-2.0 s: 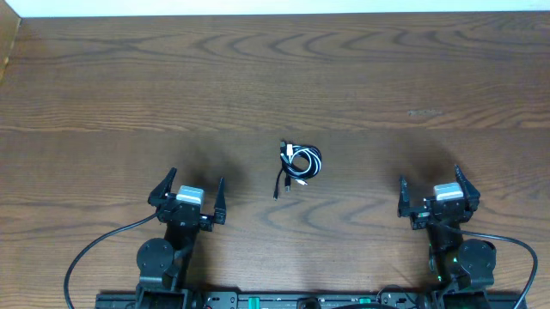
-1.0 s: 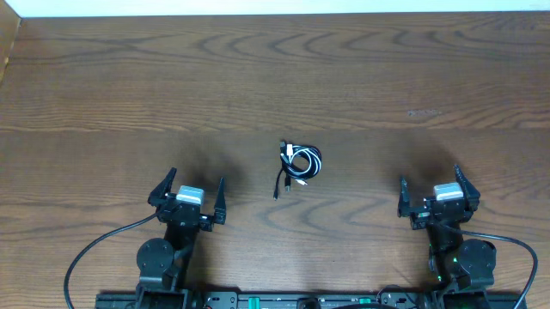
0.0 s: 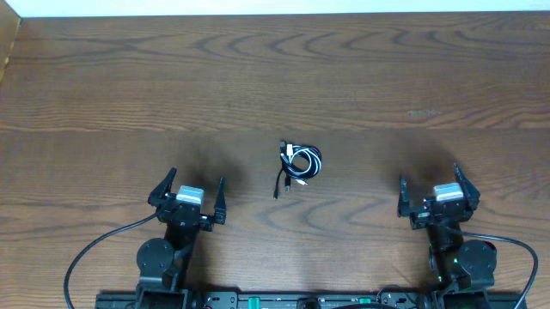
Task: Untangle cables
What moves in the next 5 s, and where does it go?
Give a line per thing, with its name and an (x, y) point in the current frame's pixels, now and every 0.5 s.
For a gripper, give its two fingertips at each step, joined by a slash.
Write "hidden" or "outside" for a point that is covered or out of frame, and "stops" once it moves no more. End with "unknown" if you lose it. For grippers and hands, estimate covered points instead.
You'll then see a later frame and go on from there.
white cable: (302, 162) (302, 162) (302, 162) (302, 162) (302, 162) (302, 162) (302, 162) (304, 162) (313, 160) (323, 162) (327, 170)
black cable: (298, 165) (298, 165) (298, 165) (298, 165) (298, 165) (298, 165) (298, 165) (301, 164) (308, 162) (318, 165) (322, 173)
black USB cable: (298, 165) (298, 165) (298, 165) (298, 165) (298, 165) (298, 165) (298, 165) (301, 164) (308, 162) (318, 165) (322, 173)
robot's left gripper: (176, 171)/(221, 182) (178, 174)/(222, 181) (180, 181)/(222, 186) (181, 183)/(223, 187) (187, 175)/(229, 176) (195, 146)/(236, 141) (235, 143)/(269, 140) (272, 164)/(299, 162) (294, 171)/(296, 171) (308, 162)/(311, 162) (313, 169)/(316, 169)
robot's right gripper: (402, 176)/(451, 167) (389, 181)/(436, 165) (387, 179)/(432, 165) (385, 167)/(428, 156) (391, 159)/(436, 150) (376, 146)/(417, 134) (380, 140)/(422, 136) (380, 141)/(422, 137) (378, 142)/(419, 140) (347, 161)/(378, 156) (341, 166)/(348, 164)

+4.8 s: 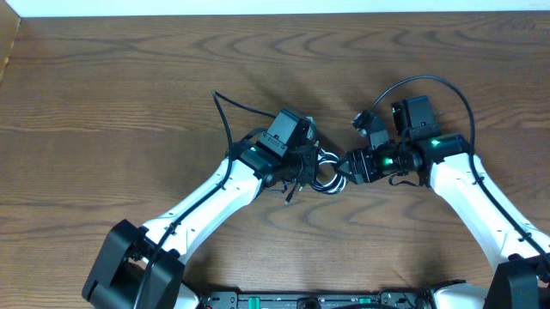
white cable: (327, 171) (327, 170) (330, 171) (321, 173) (322, 177) (332, 182) (324, 178) (313, 175) (319, 179) (327, 182) (325, 178)
black cable: (321, 173) (322, 173) (327, 173) (317, 175) (318, 179) (328, 184) (321, 178) (312, 176) (319, 181) (323, 185) (320, 181)
black USB cable: (321, 173) (322, 173) (327, 173) (317, 175) (318, 179) (328, 184) (327, 176) (322, 172) (328, 180) (331, 185) (330, 185)
robot's left gripper: (313, 169)/(316, 169) (313, 168)/(316, 169) (310, 168)/(313, 169) (299, 170)/(301, 170) (309, 178)/(311, 178) (315, 178)/(317, 178) (310, 171)/(312, 171) (291, 173)/(293, 174) (307, 178)/(309, 178) (312, 178)/(314, 178) (288, 172)/(291, 172)
robot's right gripper: (336, 167)/(354, 161) (341, 169)/(349, 167) (357, 169)/(357, 169) (348, 164)/(366, 162) (329, 170)/(341, 163) (335, 174)/(342, 171) (349, 174)/(349, 174) (373, 162)/(396, 167) (337, 170)/(348, 165) (332, 175)/(332, 175) (392, 170)/(403, 173)

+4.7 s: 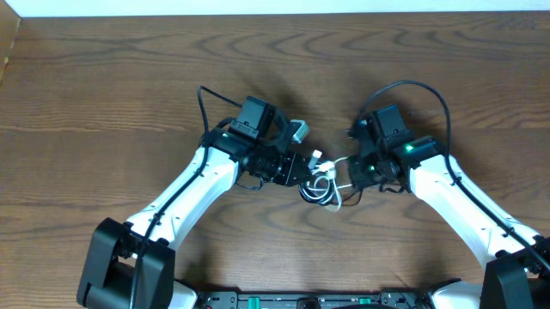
white cable: (327, 181) (324, 177) (321, 172) (317, 167) (311, 172) (305, 178) (304, 179) (304, 179) (319, 184) stops
black cable: (321, 185) (319, 179) (318, 174) (316, 168) (307, 170) (298, 171) (296, 172) (297, 171) (315, 177) (321, 179) (321, 179)
black USB cable: (329, 185) (331, 184) (333, 183) (334, 182) (319, 190) (305, 198) (296, 198) (287, 194) (300, 197) (304, 197) (304, 197)
robot's left gripper: (306, 177)/(308, 177) (290, 170)/(292, 170) (306, 168)/(308, 168) (284, 171)/(304, 173) (281, 162)/(302, 165) (280, 146)/(303, 150) (283, 148)/(307, 153) (288, 151)/(312, 158) (285, 161)/(309, 167) (289, 163)/(313, 170) (289, 163)/(312, 170)
robot's right gripper: (358, 172)/(358, 172) (362, 159)/(388, 163) (315, 175)/(329, 170) (330, 169)/(330, 169) (321, 167)/(321, 167) (307, 176)/(307, 176) (305, 178)/(305, 178) (300, 179)/(300, 179) (334, 180)/(344, 180) (346, 172)/(371, 173) (330, 184)/(359, 174)

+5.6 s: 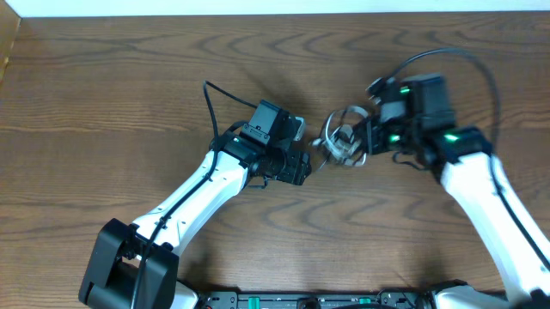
white cable: (343, 139) (345, 143) (349, 141) (349, 137) (347, 144) (338, 154) (321, 160) (296, 161) (262, 158) (283, 160) (292, 163)
black cable: (344, 137) (349, 138) (355, 134) (357, 126) (354, 128) (342, 135) (322, 140) (292, 139) (253, 134) (272, 134) (283, 136)
black USB cable: (338, 146) (347, 148) (352, 147) (354, 143) (352, 147) (342, 152) (324, 151) (297, 147) (261, 141) (277, 142) (288, 144)
robot's left gripper: (286, 165)/(310, 172) (287, 164)/(311, 170) (311, 160)/(335, 173) (329, 133)/(351, 154) (335, 153)/(336, 154) (331, 155)/(332, 156) (321, 131)/(322, 132) (324, 123)/(325, 123) (244, 111)/(246, 111) (277, 108)/(278, 108) (290, 109)/(291, 110)
robot's right gripper: (355, 128)/(355, 128) (353, 125)/(353, 125) (359, 116)/(359, 116) (354, 109)/(354, 109) (353, 110)/(353, 110) (369, 127)/(388, 142) (342, 156)/(363, 163) (310, 173)/(330, 173) (395, 166)/(405, 170) (314, 151)/(334, 147) (299, 148)/(323, 141)

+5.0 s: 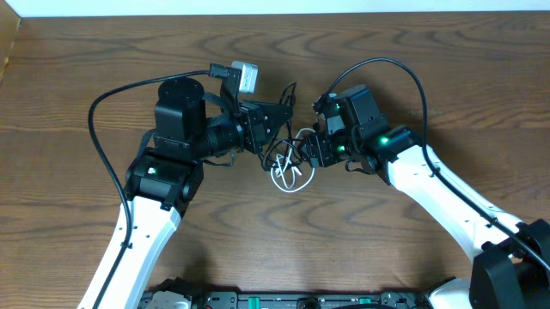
white cable: (292, 163) (294, 157) (314, 163) (296, 154) (289, 157) (286, 162) (285, 162) (284, 162) (302, 158) (303, 151) (291, 155)
black cable: (284, 136) (286, 131) (291, 139) (268, 138) (269, 141) (276, 147) (276, 148) (276, 146) (289, 129) (278, 137) (275, 137)
black USB cable: (288, 144) (290, 138) (302, 145) (300, 149) (296, 153) (291, 157) (290, 157) (284, 156) (298, 139) (290, 143) (284, 144)
robot's left gripper: (290, 109)/(291, 110) (293, 112)/(295, 112) (288, 119)/(289, 120) (242, 107)/(243, 107) (278, 114)/(279, 114) (282, 116)/(283, 116) (273, 118)/(274, 118) (276, 116)/(277, 116) (278, 113)/(280, 113) (246, 108)/(248, 108) (276, 120)/(278, 120)
robot's right gripper: (299, 148)/(322, 141) (307, 133)/(331, 130) (331, 149)/(348, 150) (392, 152)/(415, 160) (306, 154)/(330, 149) (288, 172)/(311, 159) (318, 161)/(354, 152) (289, 178)/(312, 155) (328, 151)/(365, 151) (394, 146)/(434, 162) (292, 166)/(319, 146)

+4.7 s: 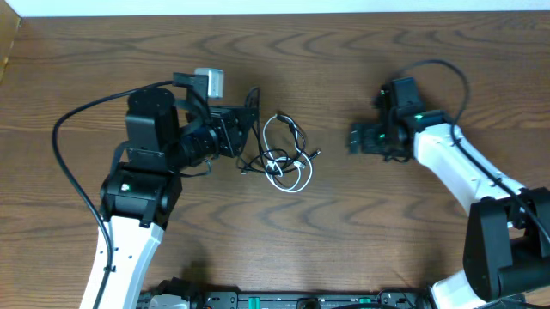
white cable: (287, 156) (293, 154) (299, 162) (299, 171) (297, 176) (314, 170) (344, 156) (354, 158) (350, 170) (309, 168) (298, 167)
black cable: (265, 142) (281, 134) (288, 138) (286, 144) (282, 144) (289, 141) (302, 136) (296, 136) (277, 141) (251, 143) (240, 154)
black USB cable: (277, 149) (289, 141) (296, 145) (294, 152) (290, 155) (298, 152) (312, 146) (314, 144) (307, 146) (287, 149) (288, 161)
robot's left gripper: (256, 111)/(257, 111) (284, 113)/(285, 113) (287, 113)/(288, 113) (287, 113)/(288, 113) (287, 113)/(288, 114) (287, 113)/(288, 114) (272, 120)/(273, 120) (250, 108)/(252, 109) (209, 97)/(211, 97) (204, 98)/(206, 98) (214, 107)/(218, 107)
robot's right gripper: (345, 142)/(382, 144) (284, 162)/(311, 139) (354, 138)/(390, 146) (320, 140)/(354, 135) (292, 182)/(303, 153) (291, 193)/(293, 187) (358, 165)/(358, 165) (391, 160)/(391, 160) (407, 159)/(407, 159) (413, 156)/(433, 162) (334, 152)/(358, 147)

